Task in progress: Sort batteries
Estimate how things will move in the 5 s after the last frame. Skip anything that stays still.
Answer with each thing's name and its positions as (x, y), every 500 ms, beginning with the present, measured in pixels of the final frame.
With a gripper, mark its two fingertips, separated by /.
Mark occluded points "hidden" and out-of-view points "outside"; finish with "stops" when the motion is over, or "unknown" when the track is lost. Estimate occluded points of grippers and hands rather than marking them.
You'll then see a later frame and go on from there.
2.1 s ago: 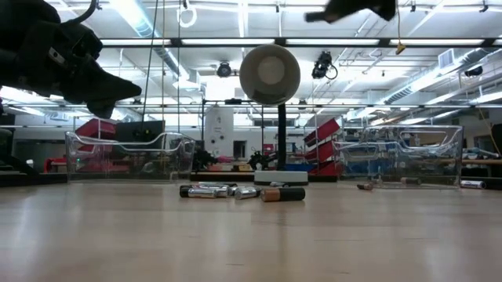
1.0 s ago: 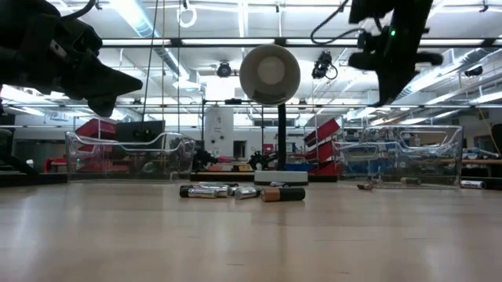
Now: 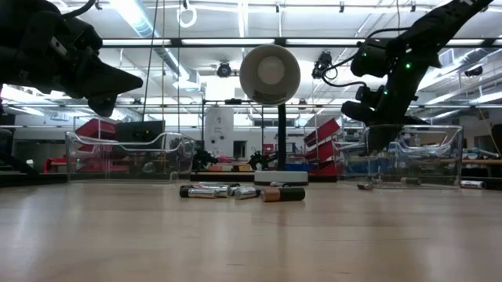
black and copper battery: (368, 153) (372, 178) stops
robot's right gripper: (368, 153)/(371, 153) (366, 152)/(372, 153) (338, 111)/(341, 113) (343, 118)/(343, 118) (303, 132)/(303, 132) (289, 150)/(289, 150) (271, 164)/(276, 161) (273, 179)/(280, 175) (278, 193)/(286, 188) (279, 193)/(285, 190) (278, 191)/(280, 190)

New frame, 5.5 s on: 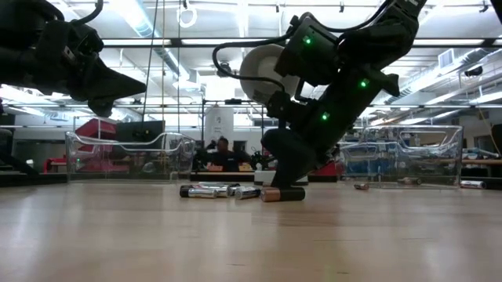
small dark battery: (279, 185) (272, 139) (288, 102) (331, 105) (380, 117) (376, 141) (383, 151) (389, 157) (393, 169) (395, 181) (398, 181)
robot's right gripper: (275, 188)/(277, 187) (267, 144)/(268, 144) (280, 99)/(281, 99) (342, 87)/(344, 87) (381, 117)/(383, 117) (373, 141)/(377, 141) (381, 152)/(386, 152) (387, 158)/(392, 158) (391, 163)/(396, 163) (390, 162)/(396, 162) (353, 119)/(358, 121)

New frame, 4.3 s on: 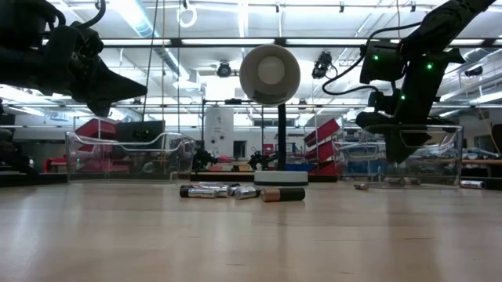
robot's right gripper: (390, 163)/(397, 163) (374, 142)/(380, 142) (325, 97)/(329, 100) (327, 109)/(329, 111) (320, 95)/(320, 95) (308, 91)/(308, 91) (312, 101)/(312, 101) (334, 148)/(334, 148) (341, 164)/(341, 164) (346, 162)/(346, 162) (352, 158)/(352, 158)

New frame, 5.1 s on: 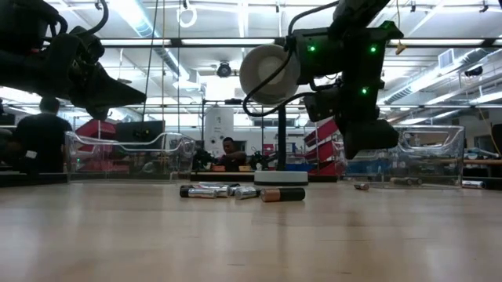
black and copper battery: (372, 179) (362, 179) (358, 179) (360, 179) (362, 180) stops
small dark battery: (400, 181) (401, 181) (406, 181) (409, 181) stops
black and copper battery: (362, 186) (362, 186) (362, 186) (362, 186) (360, 186) (352, 187) (337, 188) (328, 189) (325, 190) stops
black and copper battery: (411, 181) (412, 181) (414, 181) (416, 181) (416, 181) (419, 181) (423, 182) stops
clear plastic bin: (400, 157) (402, 157) (405, 157) (408, 157) (409, 157) (413, 157) stops
robot's left gripper: (145, 99)/(144, 99) (144, 100)/(144, 100) (144, 100)/(144, 100) (144, 100)/(144, 100) (145, 99)/(145, 99) (148, 87)/(148, 87) stops
robot's right gripper: (351, 158)/(351, 158) (348, 173)/(348, 173) (359, 177)/(359, 177) (342, 183)/(342, 183) (369, 180)/(369, 180) (353, 184)/(353, 184) (336, 171)/(336, 171) (328, 184)/(332, 183) (329, 196)/(334, 194) (328, 196)/(322, 191) (325, 196)/(321, 193)

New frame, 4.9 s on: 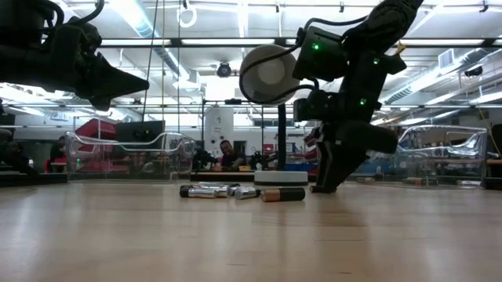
black and copper battery: (323, 190) (323, 189) (320, 178) (363, 127) (384, 123) (384, 144) (391, 182) (393, 182) (390, 182) stops
robot's right gripper: (326, 196)/(321, 192) (323, 194)/(322, 194) (316, 178)/(316, 178) (360, 111)/(360, 110) (383, 124)/(384, 124) (382, 142)/(387, 140) (404, 95)/(406, 97) (469, 117)/(469, 117) (421, 145)/(421, 145) (368, 150)/(368, 150) (438, 110)/(438, 110)

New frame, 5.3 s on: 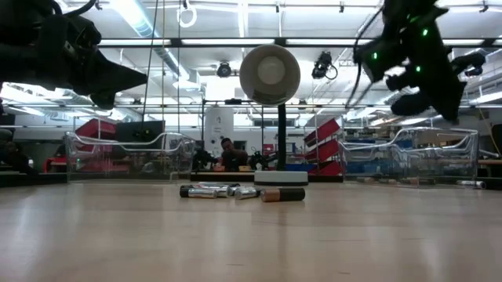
black and copper battery: (366, 180) (368, 180) (370, 180) (380, 180) (384, 181) (382, 181) (377, 181) (371, 180) stops
small dark battery: (409, 180) (409, 180) (409, 180) (409, 181) (410, 181) (408, 181) (393, 181) (375, 180) stops
black and copper battery: (388, 182) (388, 182) (388, 182) (387, 182) (386, 183) (372, 182) (347, 182) (333, 182) (329, 182) stops
black and copper battery: (423, 181) (423, 181) (421, 181) (414, 181) (413, 181) (411, 181) (397, 181) (379, 180) stops
clear plastic bin: (409, 157) (409, 157) (406, 157) (399, 157) (398, 157) (393, 157) (372, 157) (362, 157) stops
silver and black battery: (473, 184) (473, 184) (473, 184) (473, 184) (473, 184) (473, 184) (473, 184) (473, 184) (473, 184) (461, 184) (443, 184)
robot's right gripper: (455, 121)/(455, 121) (436, 149)/(436, 149) (403, 155)/(403, 155) (363, 150)/(363, 150) (431, 100)/(431, 100) (458, 149)/(458, 149) (411, 159)/(411, 159) (381, 149)/(381, 149) (460, 154)/(460, 154) (473, 183)/(473, 183) (435, 172)/(440, 170)

